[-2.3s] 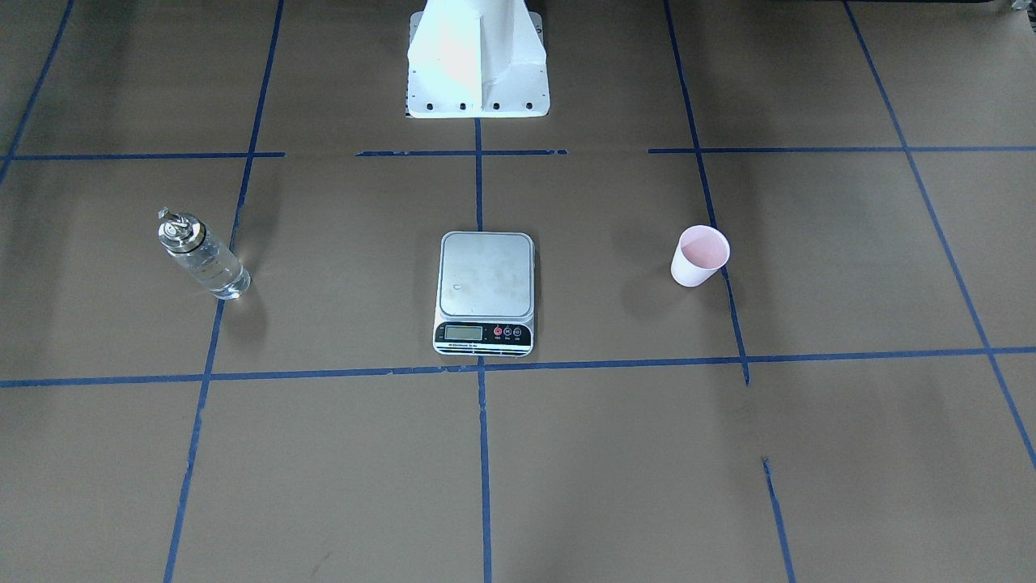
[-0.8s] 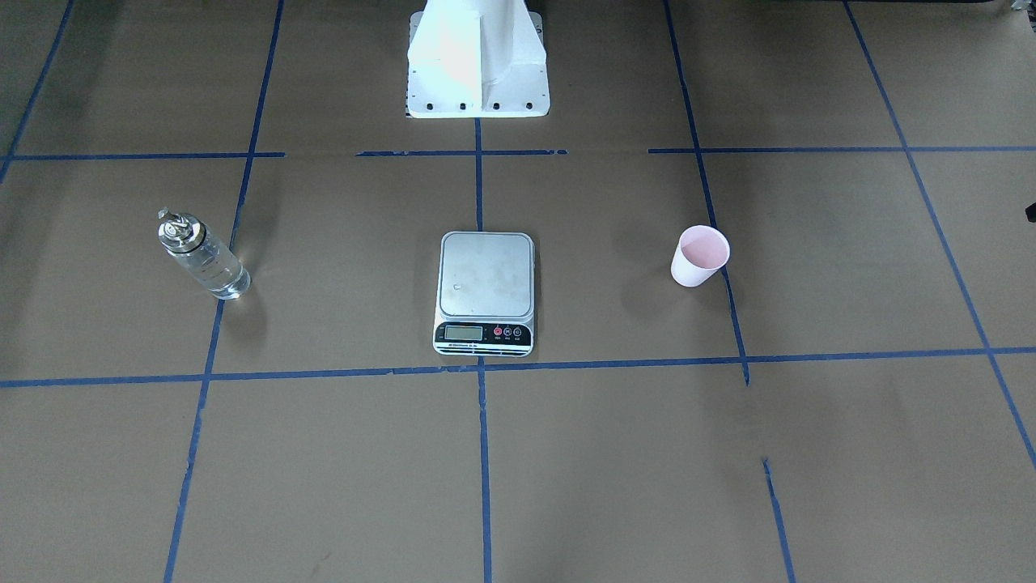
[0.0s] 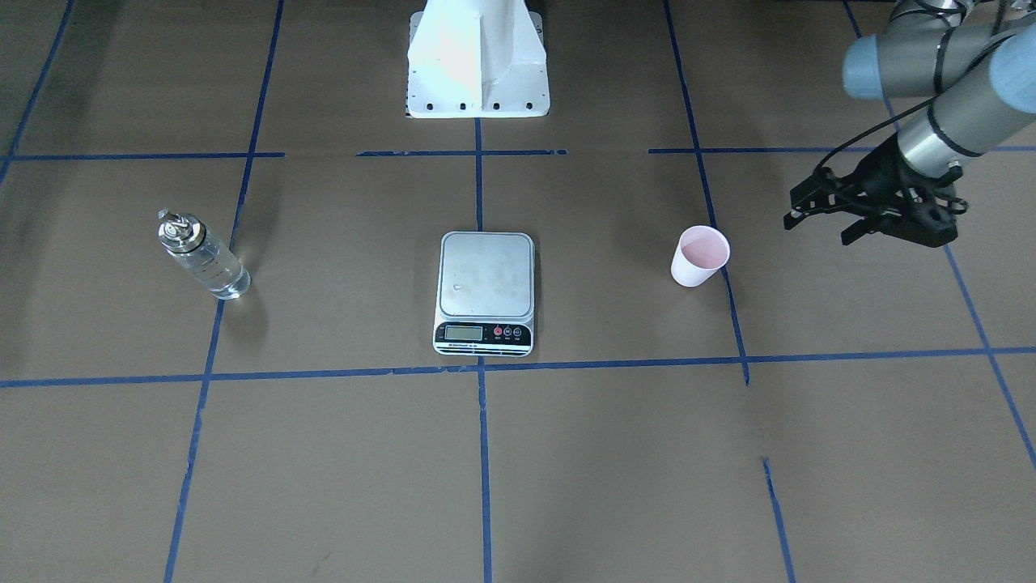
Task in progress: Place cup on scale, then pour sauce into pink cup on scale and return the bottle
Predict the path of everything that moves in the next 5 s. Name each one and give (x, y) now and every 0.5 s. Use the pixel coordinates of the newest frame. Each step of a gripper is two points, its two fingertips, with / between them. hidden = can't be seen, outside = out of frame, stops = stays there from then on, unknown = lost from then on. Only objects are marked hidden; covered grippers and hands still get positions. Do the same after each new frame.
pink cup: (699, 256) (699, 256) (699, 256) (698, 256) (684, 256) (627, 253) (540, 244) (506, 245) (493, 250) (479, 254) (478, 254)
robot's left gripper: (841, 239)/(788, 224) (755, 249)/(702, 240) (754, 252)/(702, 245) (745, 257)/(699, 251) (709, 255)/(705, 254) (649, 251)/(647, 251) (557, 237)/(555, 237) (514, 247)/(512, 247) (507, 247)/(505, 247) (505, 245)/(500, 245) (500, 242)/(491, 242)

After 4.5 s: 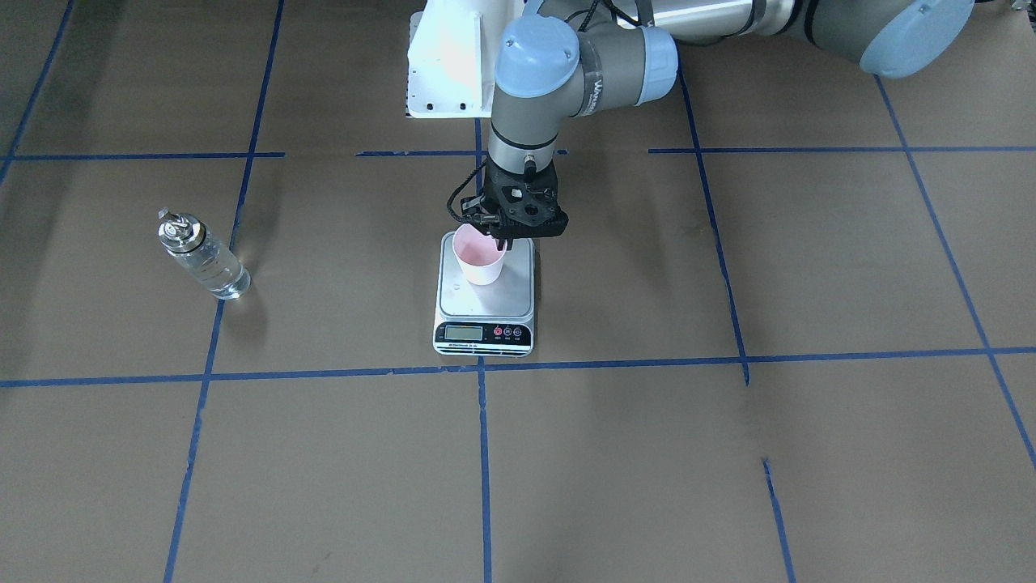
robot's left gripper: (505, 245)/(500, 245) (500, 242)/(491, 242) (534, 227)/(502, 225) (553, 218)/(520, 215) (559, 222)/(525, 219) stops
robot's right gripper: outside outside outside (61, 221)/(8, 257) (178, 200)/(127, 228) (233, 198)/(185, 218) (249, 211)/(196, 225) (241, 227)/(183, 235) (229, 238)/(169, 243) (235, 246)/(175, 250) (244, 259)/(185, 262)

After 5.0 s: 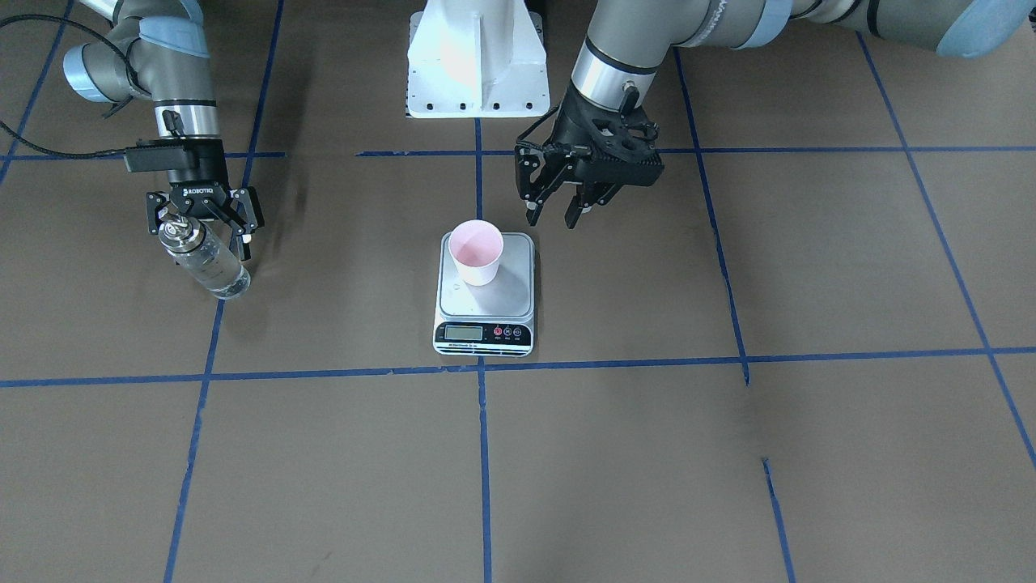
clear glass bottle with metal spout: (206, 256) (206, 256) (206, 256) (206, 256) (209, 257) (244, 256) (282, 254) (322, 253) (361, 255) stops
robot's left gripper: (566, 224)/(531, 222) (567, 226)/(532, 224) (569, 228)/(533, 226) (569, 228)/(534, 226) (570, 229)/(535, 227) (570, 228)/(535, 226) (598, 220)/(562, 216) (630, 218)/(594, 213) (651, 210)/(615, 206) (660, 212)/(624, 209) (659, 213)/(623, 209)
robot's right gripper: (244, 260)/(185, 264) (242, 271)/(183, 273) (247, 275)/(189, 277) (246, 276)/(191, 277) (240, 278)/(193, 279) (241, 280)/(197, 281) (283, 279)/(237, 282) (348, 279)/(301, 281) (373, 280)/(331, 277) (370, 282)/(332, 279) (362, 284)/(332, 279)

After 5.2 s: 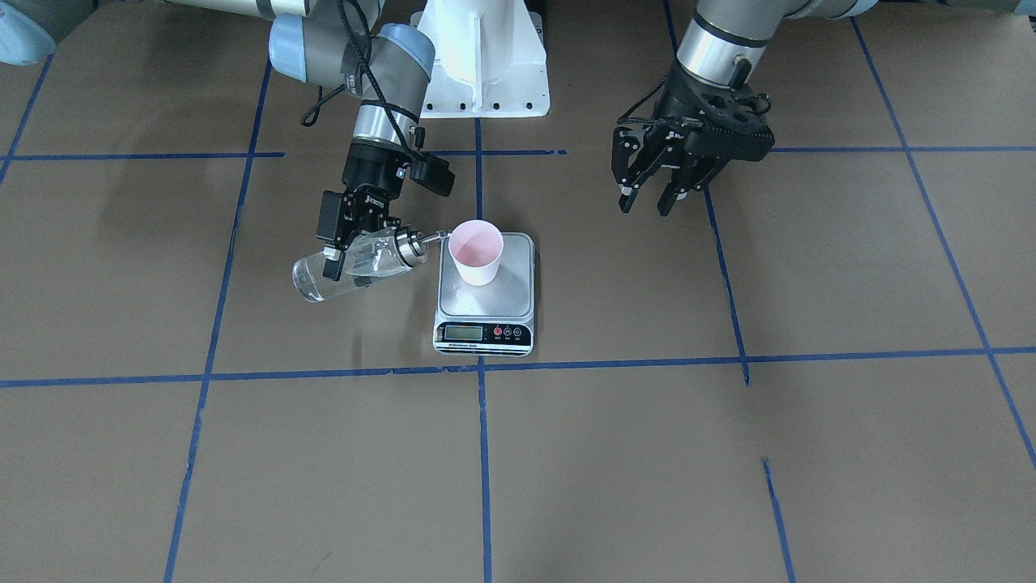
clear glass bottle with metal spout: (363, 262) (365, 263) (366, 264) (365, 263) (363, 262) (362, 259) (361, 254) (360, 247) (357, 239) (355, 235) (353, 232)
robot's right gripper: (361, 285)/(333, 280) (356, 289)/(336, 283) (355, 287)/(344, 279) (348, 287)/(346, 278) (342, 285)/(349, 276) (340, 283)/(352, 274) (341, 280)/(353, 270) (340, 270)/(350, 258) (336, 265)/(340, 251) (339, 264)/(325, 253) (354, 261)/(320, 252)

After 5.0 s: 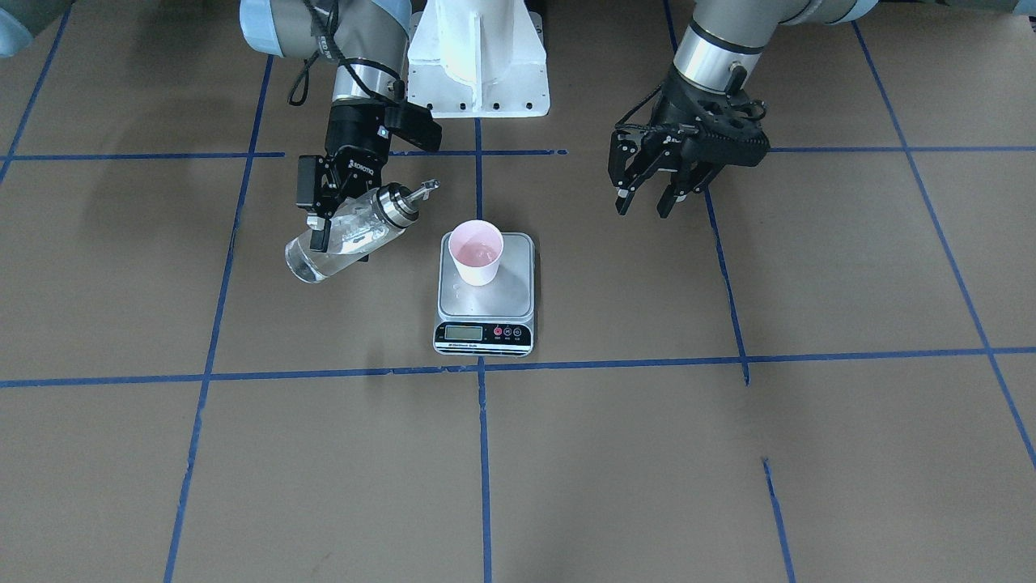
clear glass bottle with metal spout: (353, 232) (313, 240) (274, 248) (235, 256) (227, 257) (220, 259) stops
robot's right gripper: (357, 261)/(321, 253) (390, 254)/(341, 255) (348, 267)/(303, 267) (266, 288)/(224, 282) (244, 297)/(203, 289) (237, 298)/(196, 289) (239, 291)/(200, 282) (241, 285)/(203, 277) (240, 284)/(201, 276) (253, 277)/(200, 267) (272, 252)/(217, 245)

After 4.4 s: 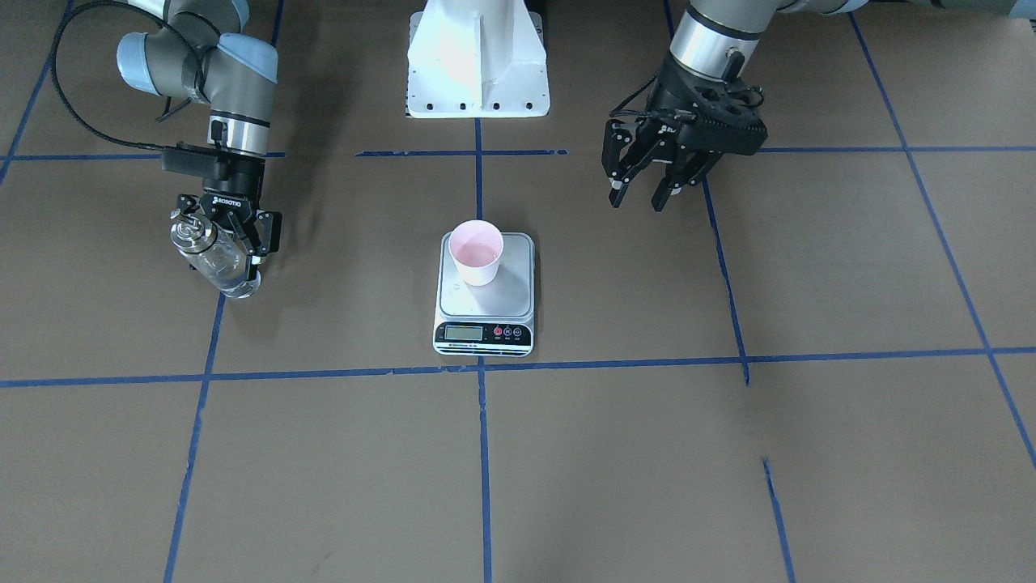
robot's left gripper: (653, 208)/(614, 204) (653, 208)/(614, 204) (655, 209)/(616, 205) (676, 218)/(637, 213) (771, 248)/(728, 238) (912, 291)/(863, 277) outside/(1003, 282) outside outside outside outside
robot's right gripper: (247, 281)/(200, 271) (270, 262)/(214, 253) (262, 223)/(206, 217) (229, 206)/(169, 199) (181, 214)/(115, 206) (127, 222)/(54, 220) (18, 233)/outside outside outside outside outside

